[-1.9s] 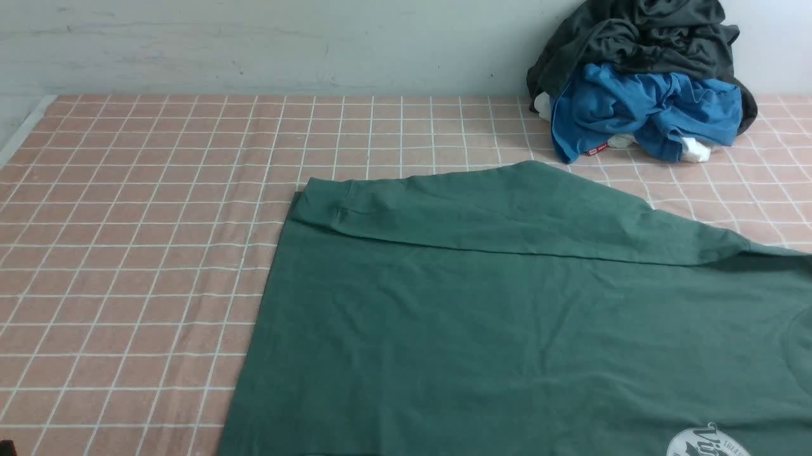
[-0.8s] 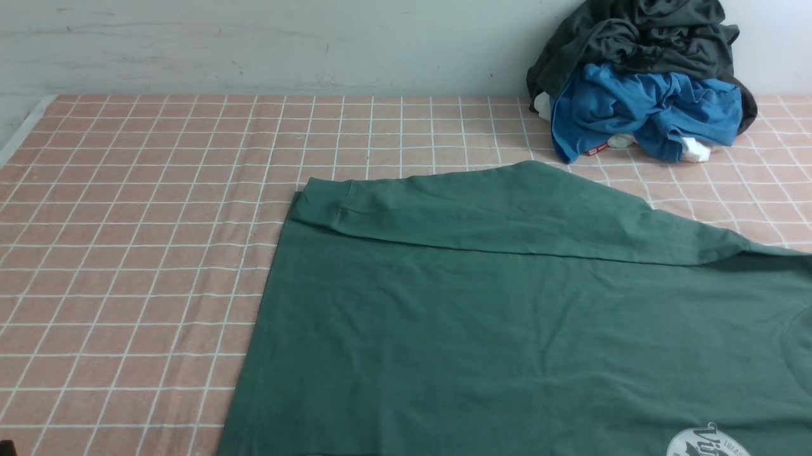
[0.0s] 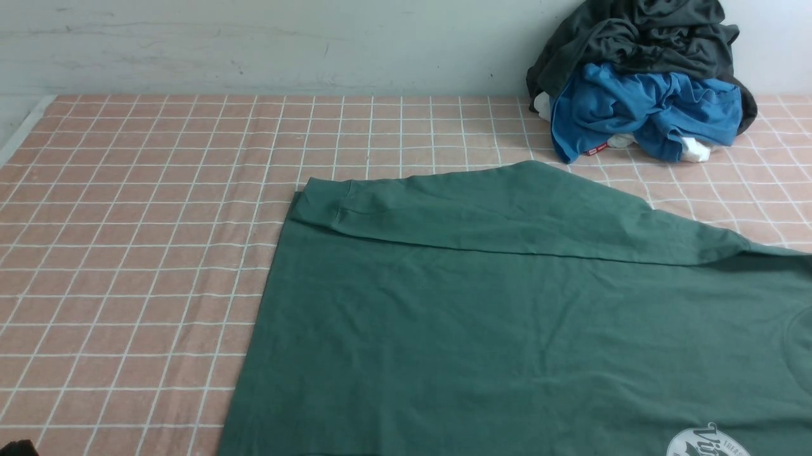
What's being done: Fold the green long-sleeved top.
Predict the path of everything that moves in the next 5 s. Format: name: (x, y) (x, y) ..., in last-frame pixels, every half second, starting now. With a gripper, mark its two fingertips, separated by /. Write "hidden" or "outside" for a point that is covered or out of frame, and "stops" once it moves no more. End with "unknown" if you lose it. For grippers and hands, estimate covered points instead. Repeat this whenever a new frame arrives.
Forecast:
robot's left gripper: outside (76, 426)/(76, 426) (68, 382)/(68, 382) outside outside outside (312, 391)/(314, 394) (310, 284)/(312, 286) (295, 235)/(329, 267) (310, 217)/(336, 245) (329, 210)/(348, 228)
robot's right gripper: outside outside outside (748, 449)/(748, 449) outside (757, 453)/(757, 453) (761, 450)/(761, 450) (767, 449)/(767, 449) (769, 436)/(769, 436) (768, 402)/(768, 402) (776, 397)/(776, 397)

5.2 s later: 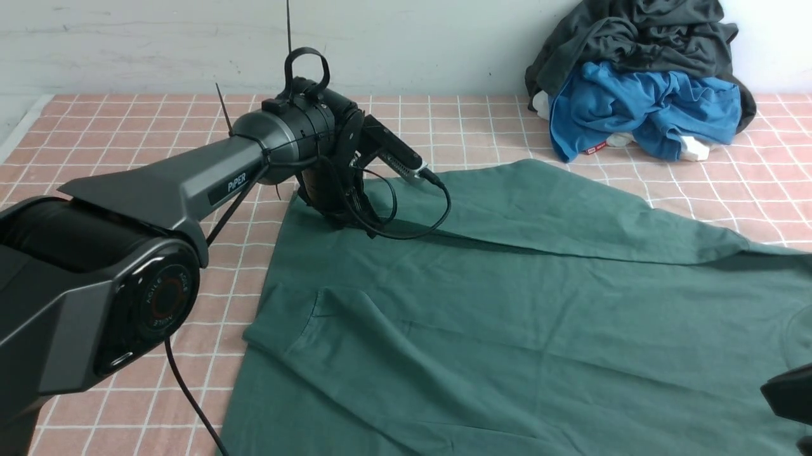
green long-sleeved top: (530, 329) (528, 336) (525, 342) (523, 344) (523, 345) (523, 345) (523, 345) (523, 345) (510, 350) (496, 355) (488, 358)
robot's left gripper: (338, 217)/(349, 226) (334, 216)/(336, 218) (303, 340)/(304, 343) (291, 369)/(307, 389) outside outside outside outside outside outside outside
robot's right gripper: (776, 397)/(776, 397) (776, 397)/(776, 397) outside (811, 437)/outside outside outside outside outside outside outside outside

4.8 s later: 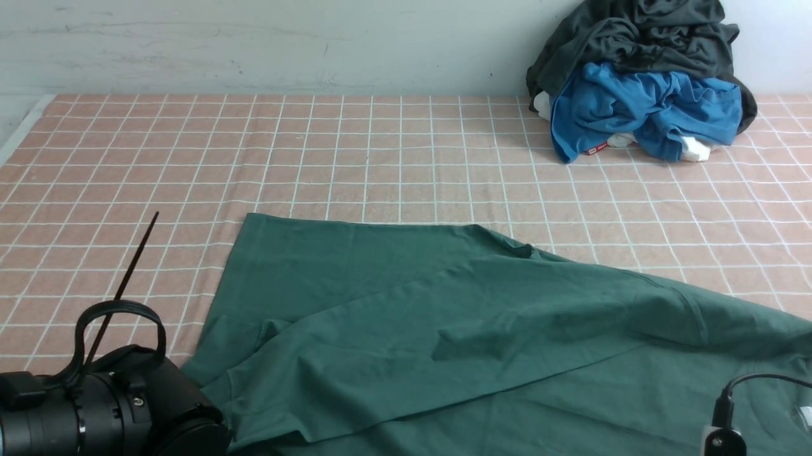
green long-sleeved top: (488, 358) (488, 358) (489, 353) (491, 339) (492, 326) (489, 307) (487, 296) (487, 297) (496, 305) stops
robot's left gripper: outside outside outside outside (228, 237)/(230, 239) (245, 203)/(247, 205) (241, 193)/(265, 210) (276, 233)/(299, 243) (262, 334)/(262, 334) (248, 285)/(248, 285) (247, 323)/(247, 323)
robot's right gripper: outside outside outside (776, 420)/(776, 419) (705, 243)/(705, 243) (661, 215)/(661, 215) (636, 223)/(653, 216) (534, 204)/(563, 194) (532, 225)/(561, 221) (616, 145)/(651, 135) (788, 251)/outside

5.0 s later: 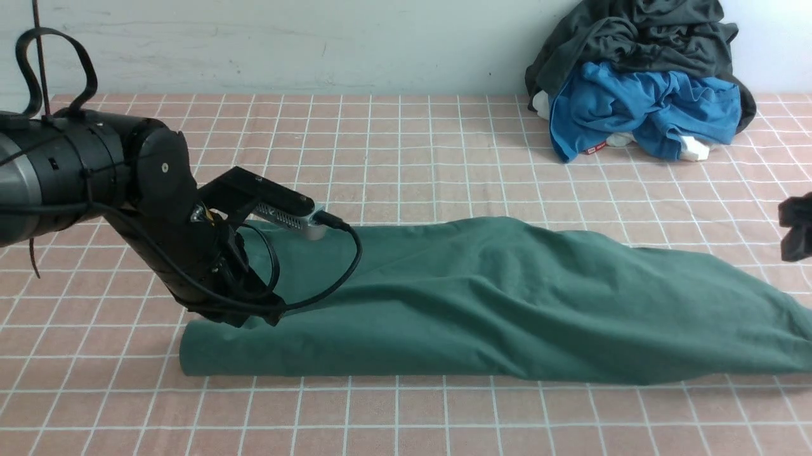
robot's left gripper: (247, 323)/(247, 323) (256, 334)/(256, 334) (255, 335)/(255, 335) (255, 335)/(255, 335) (253, 279)/(253, 279) (210, 215)/(210, 215) (203, 217)/(203, 217) (282, 228)/(282, 228) (373, 356)/(373, 356) (347, 270)/(347, 270) (200, 337)/(200, 337)
robot's right gripper: (788, 251)/outside (760, 327)/outside (782, 317)/outside (771, 326)/(802, 326) outside (657, 98)/(666, 95) (388, 250)/(406, 242) (522, 168)/(570, 137) (591, 307)/(630, 297) (604, 206)/(648, 195) (747, 31)/(766, 27)

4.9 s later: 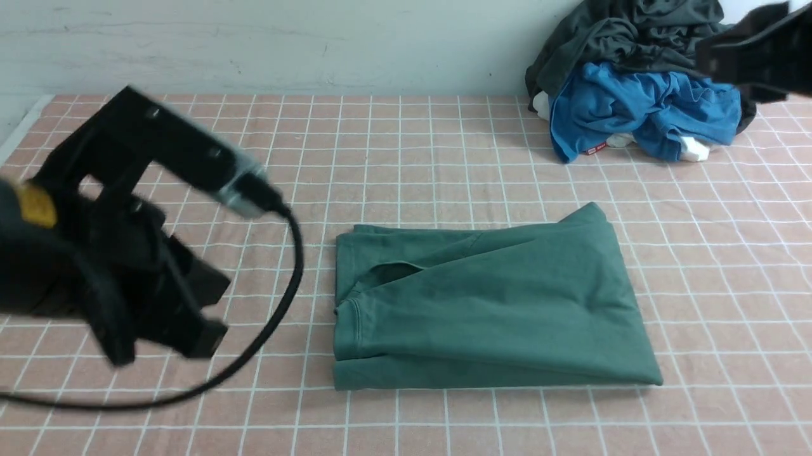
robot's left gripper: (224, 299)/(224, 299) (131, 414)/(131, 414) (106, 450)/(106, 450) (106, 455)/(106, 455) (106, 455)/(106, 455) (106, 455)/(106, 455) (106, 455)/(106, 455) (106, 455)/(106, 455) (106, 455)/(106, 455) (11, 356)/(11, 356) (5, 448)/(5, 448)
robot's right gripper: (709, 51)/(740, 44) outside outside outside outside outside outside stops

